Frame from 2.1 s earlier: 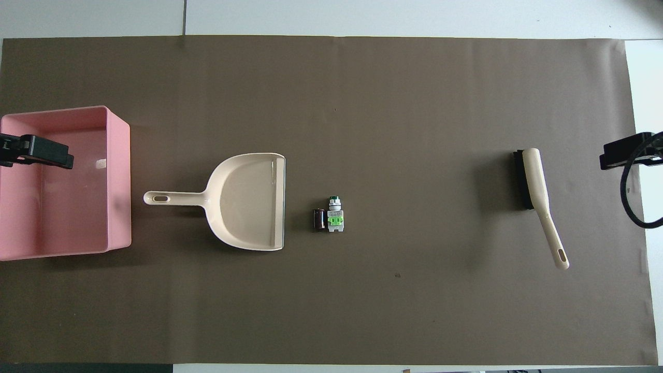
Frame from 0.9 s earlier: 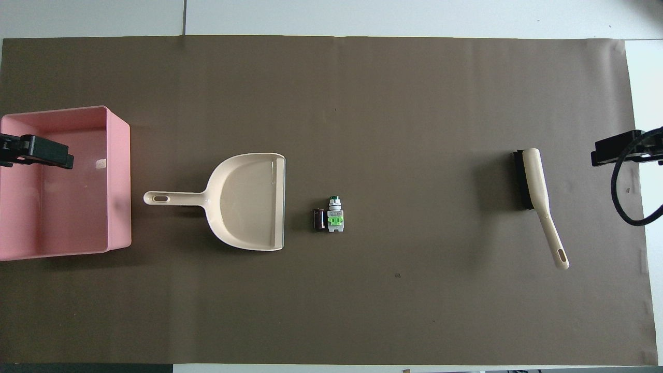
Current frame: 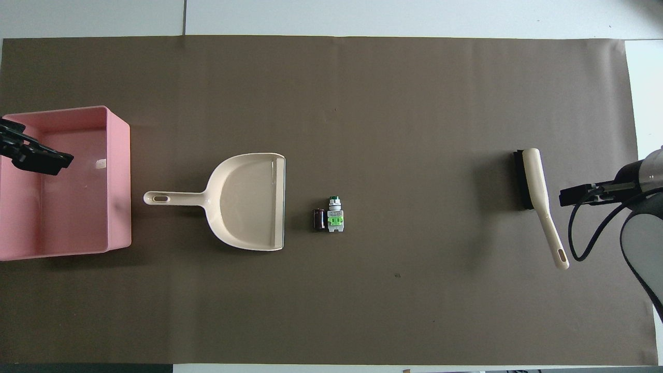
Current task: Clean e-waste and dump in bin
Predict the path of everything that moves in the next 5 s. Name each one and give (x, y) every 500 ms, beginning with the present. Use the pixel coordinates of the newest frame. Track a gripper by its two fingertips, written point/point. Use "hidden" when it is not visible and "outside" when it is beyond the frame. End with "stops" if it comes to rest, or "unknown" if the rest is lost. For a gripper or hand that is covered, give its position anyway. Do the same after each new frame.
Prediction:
beige dustpan: (234, 201) (234, 201) (234, 201) (234, 201) (234, 201) (234, 199) (228, 199) (238, 205) (249, 210) stops
beige hand brush: (540, 202) (540, 202) (540, 202) (540, 201) (542, 198) (510, 195) (446, 221) (399, 241) (371, 246) (330, 247) (284, 250)
black cylindrical capacitor: (319, 219) (319, 219) (319, 219) (319, 219) (319, 219) (319, 219) (319, 219) (319, 219) (317, 219) (302, 220) (243, 223)
grey push-button switch: (336, 216) (336, 216) (336, 216) (336, 216) (336, 216) (336, 216) (336, 216) (336, 216) (333, 216) (314, 216) (267, 220)
robot's left gripper: (60, 158)/(14, 129) (87, 179)/(71, 134) (152, 205)/(150, 163) (179, 220)/(178, 183) (184, 216)/(182, 180) (184, 208)/(183, 192) (177, 206)/(176, 192) (189, 207)/(189, 194) (200, 213)/(200, 200) stops
robot's right gripper: (612, 195)/(564, 199) (576, 218)/(536, 222) (569, 228)/(532, 232) (560, 229)/(537, 231) (554, 228)/(543, 229) (532, 219)/(520, 220) (452, 254)/(439, 254) (406, 277)/(394, 278) (386, 277)/(375, 279) (341, 280)/(330, 281) (287, 284)/(276, 285)

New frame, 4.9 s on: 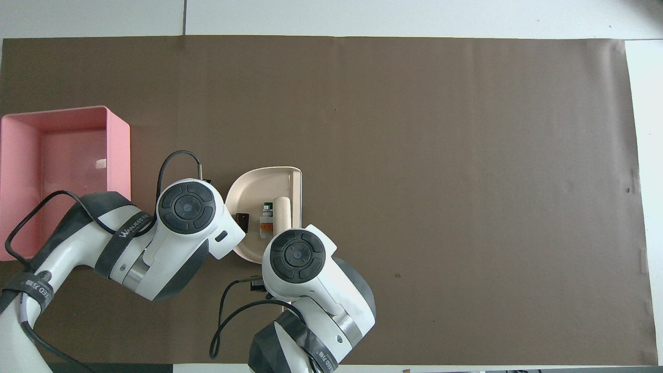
beige dustpan: (251, 214) (250, 214) (247, 213) (230, 199) (172, 175) (63, 166) (8, 162) (8, 171) (4, 174) (2, 169) (0, 167)
beige hand brush: (284, 251) (283, 246) (378, 209) (490, 177) (526, 183) (525, 194) (523, 201) stops
black cylindrical capacitor: (242, 223) (246, 222) (244, 219) (225, 208) (163, 186) (54, 184) (2, 182) hidden (18, 178) (92, 145) (89, 134)
grey push-button switch: (267, 220) (262, 220) (258, 217) (242, 205) (185, 182) (77, 175) (16, 174) (2, 183) (41, 182) (94, 186) (97, 187)
robot's left gripper: (201, 218)/(202, 205) (201, 215)/(202, 202) (199, 212)/(200, 199) (178, 201)/(179, 188) (114, 179)/(114, 165) outside outside outside outside outside outside
robot's right gripper: (291, 286)/(280, 286) (284, 283)/(273, 284) (392, 243)/(379, 243) (506, 208)/(493, 209) (540, 214)/(529, 214) (536, 225)/(526, 226) (544, 226)/(521, 227) (592, 173)/(546, 172) outside/(624, 157) outside/(636, 163) outside/(627, 162)

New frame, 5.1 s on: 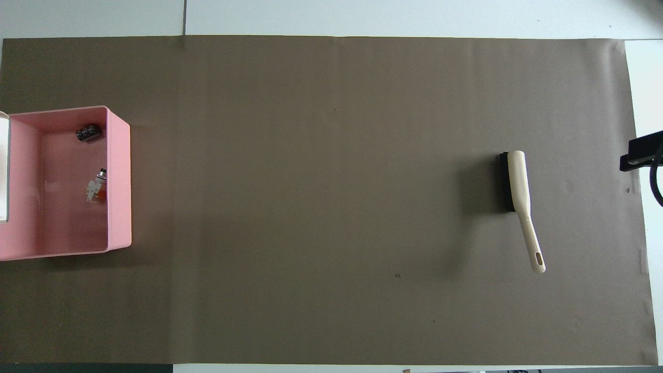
beige dustpan: (0, 167) (5, 163) (61, 166) (167, 183) (235, 202) (249, 209) (258, 212) (262, 214) stops
robot's left gripper: outside outside outside (106, 185)/(107, 170) (185, 206)/(185, 192) (202, 213)/(202, 200) (209, 215)/(209, 202) (219, 224)/(219, 200) (197, 226)/(181, 189) (142, 210)/(104, 189) (79, 186)/(30, 178)
robot's right gripper: outside/(627, 163) outside/(622, 169) outside/(621, 172) outside/(612, 174) outside/(612, 174) outside/(612, 174) outside/(612, 174) outside/(612, 158) outside/(608, 154) stops

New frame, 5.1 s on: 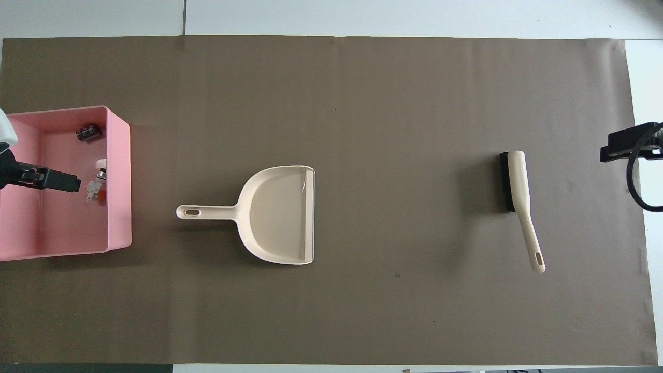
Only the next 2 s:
robot's left gripper: (70, 183)/(20, 176) (45, 170)/outside (42, 169)/outside (44, 170)/outside (50, 172)/outside

